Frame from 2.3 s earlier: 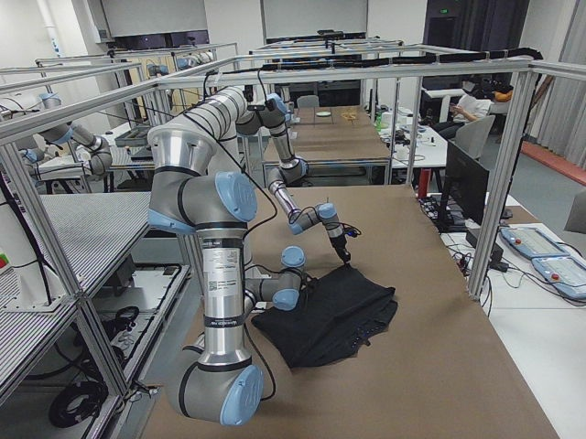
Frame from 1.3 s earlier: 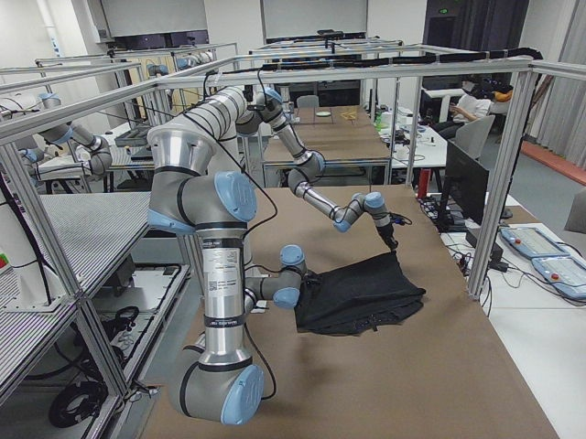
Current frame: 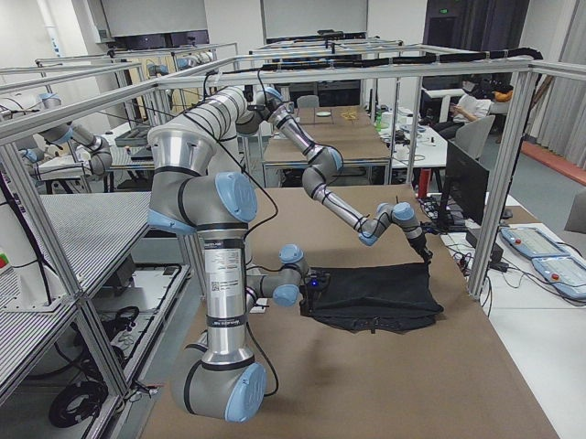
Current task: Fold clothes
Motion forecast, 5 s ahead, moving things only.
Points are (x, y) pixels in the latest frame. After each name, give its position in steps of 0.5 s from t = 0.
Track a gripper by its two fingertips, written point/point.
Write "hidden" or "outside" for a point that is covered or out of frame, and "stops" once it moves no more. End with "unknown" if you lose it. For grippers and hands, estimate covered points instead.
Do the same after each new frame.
left gripper: (309, 302)/(310, 300) (314, 301)/(318, 298) (319, 301)/(323, 297) (322, 301)/(325, 298) (322, 302)/(325, 300) (322, 304)/(324, 301) (319, 303)/(322, 300) stops
right gripper: (428, 263)/(430, 262) (424, 258)/(427, 257) (419, 254)/(422, 252) (412, 251)/(414, 249) stops

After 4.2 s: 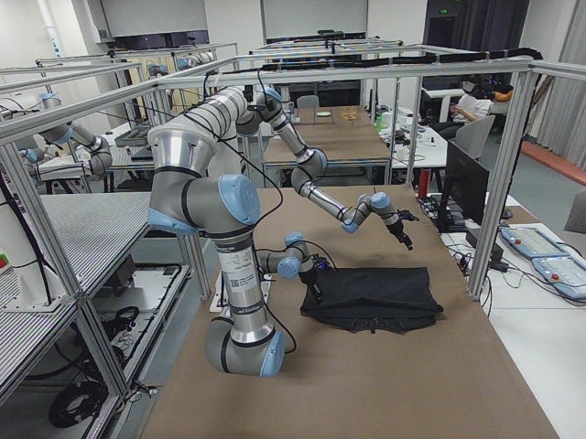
left gripper: (319, 303)/(321, 300) (317, 303)/(320, 300) (315, 303)/(318, 301) (313, 304)/(315, 301) (309, 305)/(312, 303) (305, 307)/(308, 304) (312, 308)/(315, 305) (327, 311)/(329, 308) (340, 315)/(343, 312) (347, 318)/(350, 315) (359, 318)/(362, 315)

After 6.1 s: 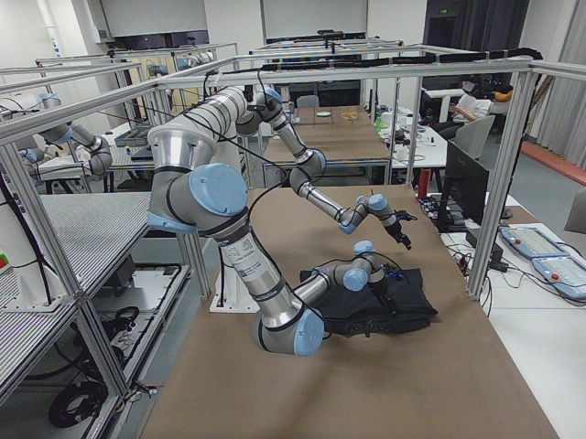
left gripper: (394, 314)/(396, 311) (397, 316)/(400, 313) (400, 318)/(403, 315) (359, 314)/(363, 314) (312, 310)/(319, 313) (300, 311)/(307, 315) (297, 314)/(305, 317) (296, 316)/(304, 319) (295, 316)/(303, 319) (294, 317)/(302, 321) (294, 320)/(301, 323)

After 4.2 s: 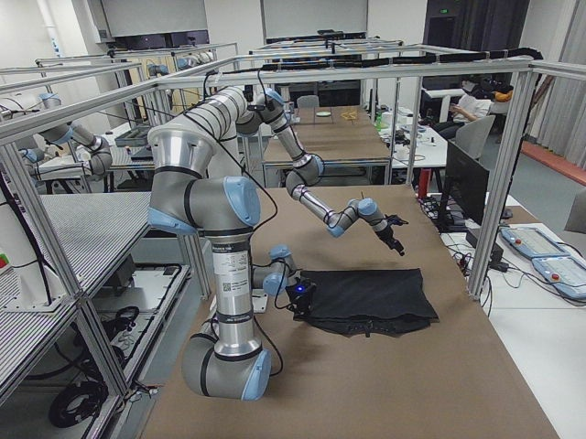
left gripper: (295, 316)/(303, 319) (294, 319)/(302, 322) (294, 319)/(300, 322) (295, 318)/(299, 320) (294, 316)/(297, 317) (289, 311)/(292, 312) (286, 306)/(288, 307) (286, 306)/(288, 307) (286, 306)/(288, 307) (286, 304)/(288, 305) (291, 301)/(293, 302)
right gripper: (401, 256)/(405, 254) (401, 256)/(405, 254) (401, 256)/(404, 254) (400, 256)/(404, 254) (393, 256)/(397, 254) (362, 254)/(370, 254) (333, 254)/(344, 255) (314, 263)/(324, 263) (296, 272)/(304, 270) (295, 266)/(301, 264) (300, 260)/(303, 259)

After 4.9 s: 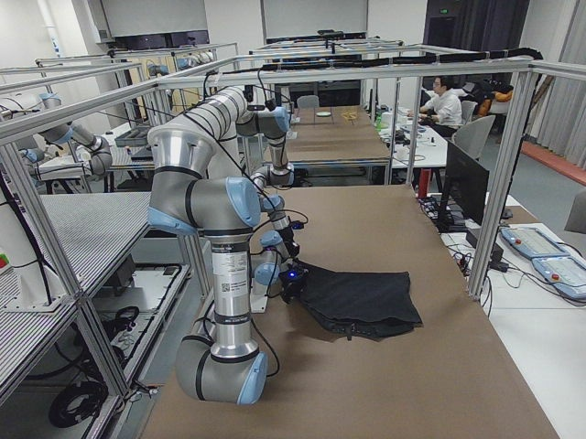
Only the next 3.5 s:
black garment: (354, 301) (364, 300) (374, 300) (378, 300) (381, 301) stops
left gripper: (286, 302)/(288, 303) (322, 296)/(324, 297) (358, 291)/(360, 291) (381, 307)/(386, 308) (403, 326)/(410, 328) (425, 344)/(434, 348) (446, 388)/(457, 390) (468, 437)/(481, 437)
right gripper: (295, 261)/(298, 260) (331, 254)/(334, 253) (368, 248)/(370, 247) (381, 242)/(386, 243) (391, 237)/(399, 239) (401, 231)/(412, 235) (383, 211)/(391, 213) (360, 187)/(365, 188)

